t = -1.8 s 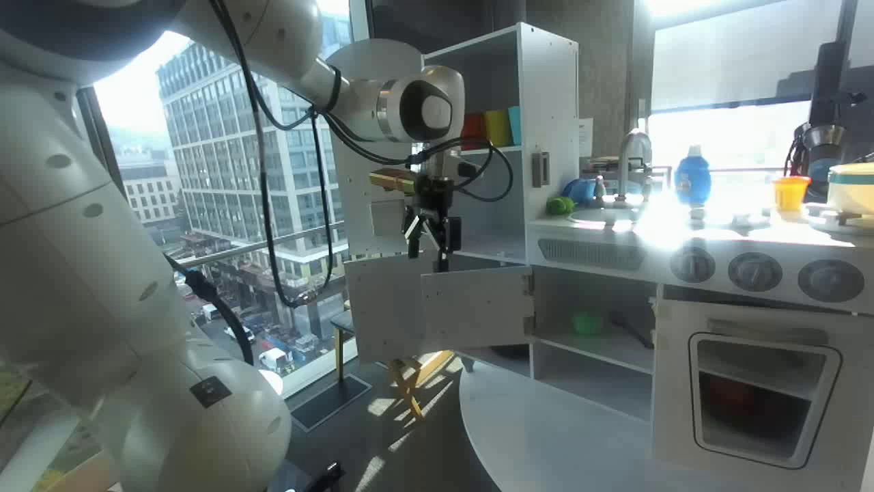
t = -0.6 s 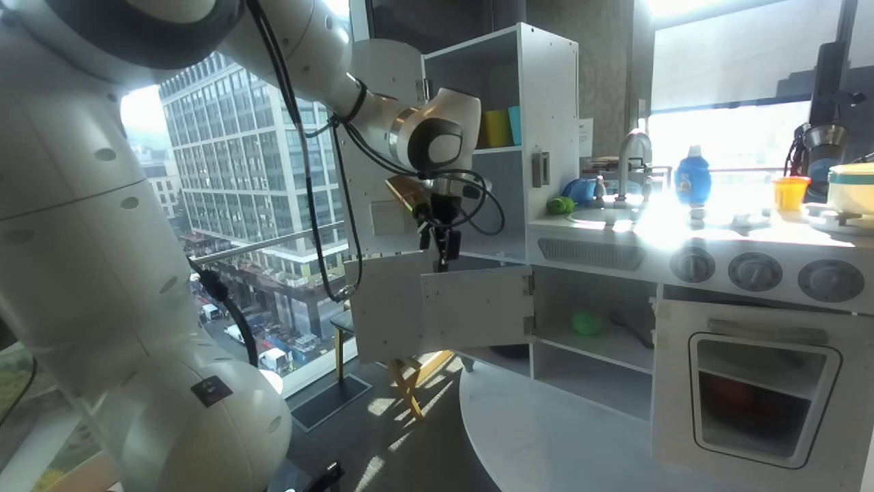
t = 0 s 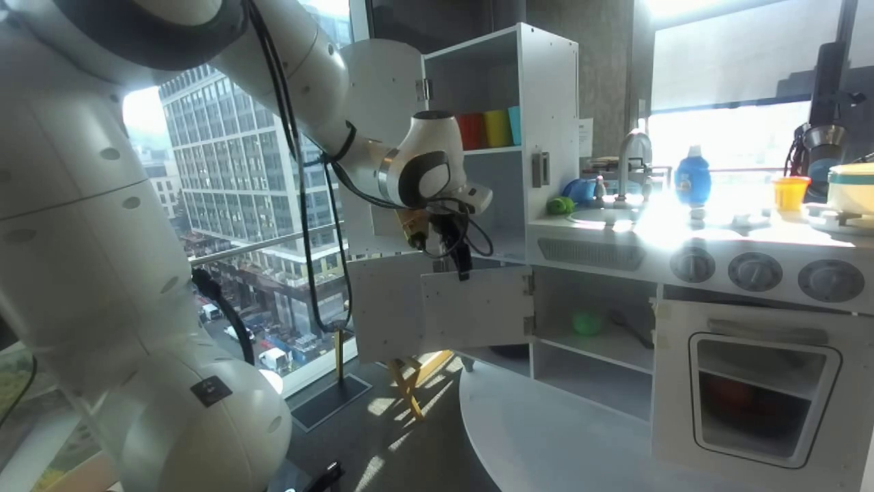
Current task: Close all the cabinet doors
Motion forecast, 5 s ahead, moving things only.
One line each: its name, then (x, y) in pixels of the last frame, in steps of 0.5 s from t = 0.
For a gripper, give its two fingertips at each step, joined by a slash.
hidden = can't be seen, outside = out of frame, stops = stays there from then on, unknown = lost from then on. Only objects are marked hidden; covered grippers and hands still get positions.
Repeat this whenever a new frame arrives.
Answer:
small white cabinet door: (477, 307) (477, 308) (479, 318) (507, 335) (517, 337) (524, 339) (540, 339) (568, 338) (585, 330) (592, 323) (593, 321)
gripper: (464, 280)/(451, 257) (472, 297)/(460, 276) (488, 311)/(480, 288) (514, 300)/(509, 275) (504, 296)/(501, 272) (501, 309)/(498, 284) (530, 313)/(524, 285) (550, 319)/(543, 290) (566, 325)/(561, 292) (586, 322)/(581, 285) (582, 331)/(583, 293)

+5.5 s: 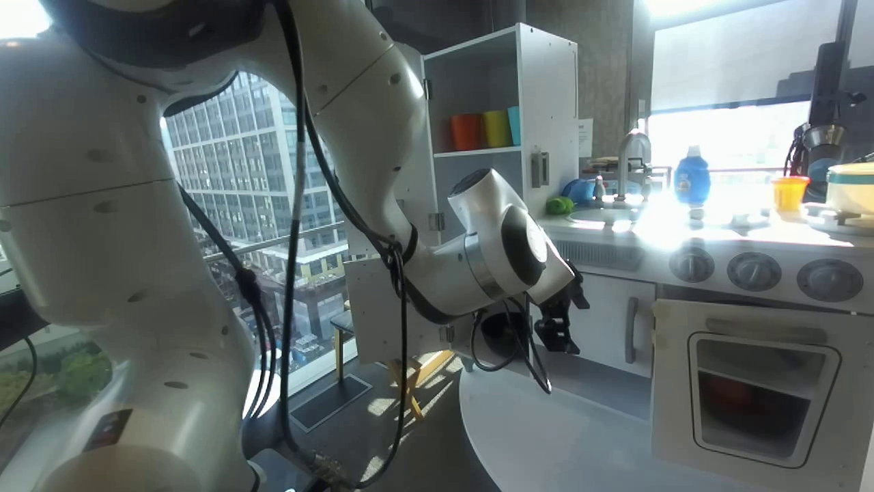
gripper: (574, 351)/(582, 310) (598, 368)/(617, 322) (631, 367)/(659, 321) (649, 375)/(680, 333) (657, 368)/(686, 325) (638, 343)/(664, 302) (640, 357)/(658, 311) (559, 316)/(559, 276) (447, 286)/(439, 260) (394, 273)/(379, 257) (395, 278)/(376, 265)

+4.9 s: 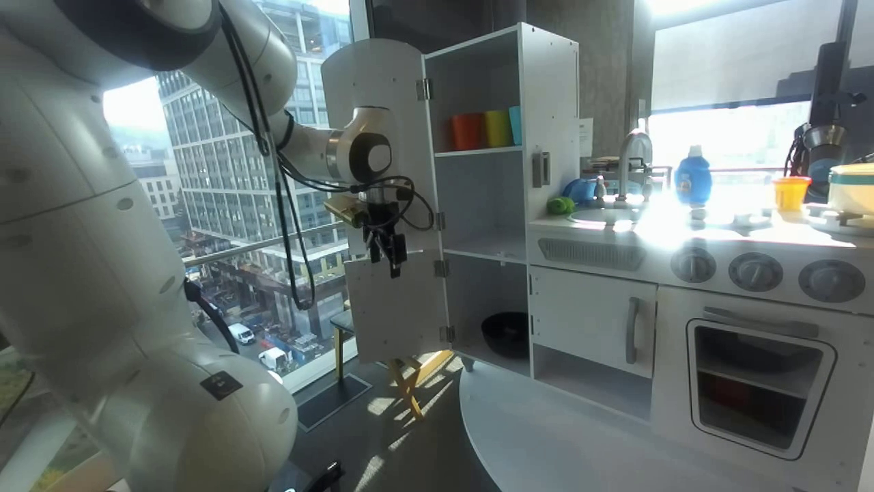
square white freezer door: (397, 306) (397, 306) (397, 306) (397, 306) (397, 308) (403, 316) (423, 326) (456, 327) (479, 320) stops
gripper: (396, 277)/(377, 264) (384, 271)/(363, 258) (379, 271)/(359, 257) (373, 281)/(354, 267) (395, 282)/(375, 270) (418, 283)/(399, 275) (427, 283)/(410, 282) (460, 279)/(446, 280) (487, 282)/(476, 279) (484, 282)/(472, 270) (467, 255)/(452, 242)

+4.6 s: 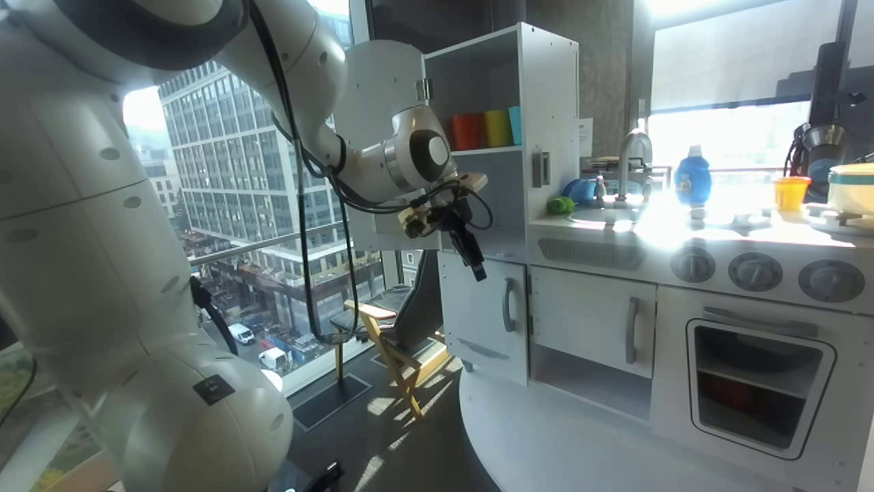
gripper: (482, 279)/(470, 266) (460, 248)/(445, 235) (411, 203)/(393, 193) (365, 174)/(345, 166) (345, 174)/(327, 169) (351, 173)/(334, 168) (349, 172)/(331, 169) (326, 154)/(311, 159) (330, 142)/(318, 149) (318, 132)/(306, 141) (327, 130)/(316, 138)

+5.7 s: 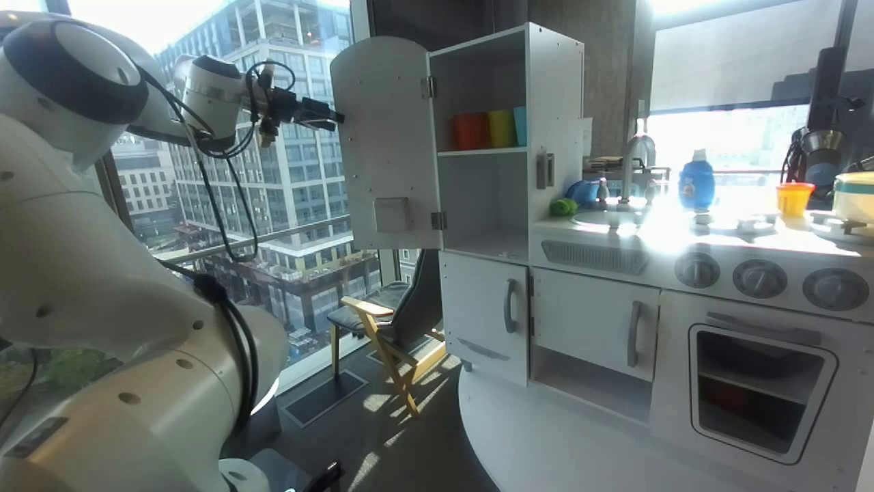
arched white fridge door: (388, 144) (387, 144) (383, 144) (380, 144) (380, 144) (380, 144) (380, 144) (381, 145) (390, 146) (405, 147) (428, 148)
gripper: (343, 118)/(334, 126) (351, 104)/(345, 113) (339, 96)/(336, 109) (309, 104)/(309, 122) (304, 111)/(304, 129) (309, 108)/(307, 123) (343, 107)/(340, 121) (339, 103)/(341, 119) (341, 90)/(349, 107) (371, 86)/(383, 102) (408, 80)/(418, 95)

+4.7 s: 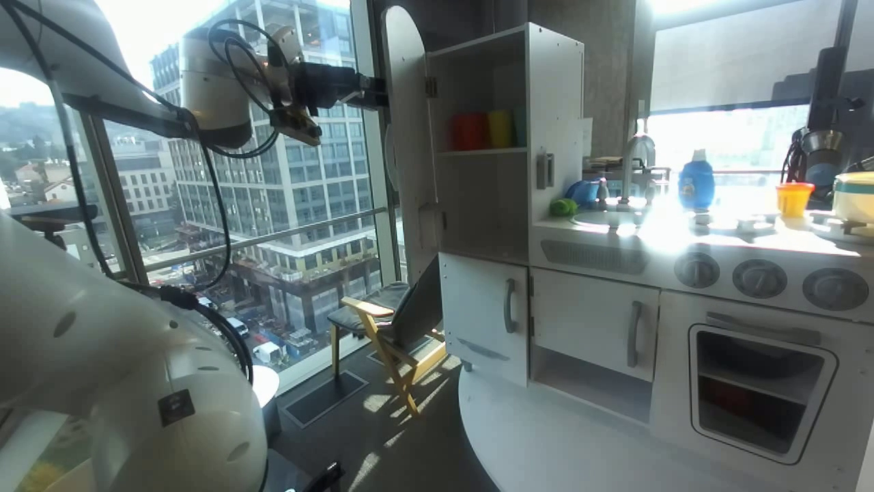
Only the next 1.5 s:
arched white fridge door: (414, 148) (440, 146) (459, 142) (467, 139)
gripper: (385, 84)/(397, 100) (427, 79)/(435, 92) (462, 91)/(456, 96) (475, 112)/(461, 114)

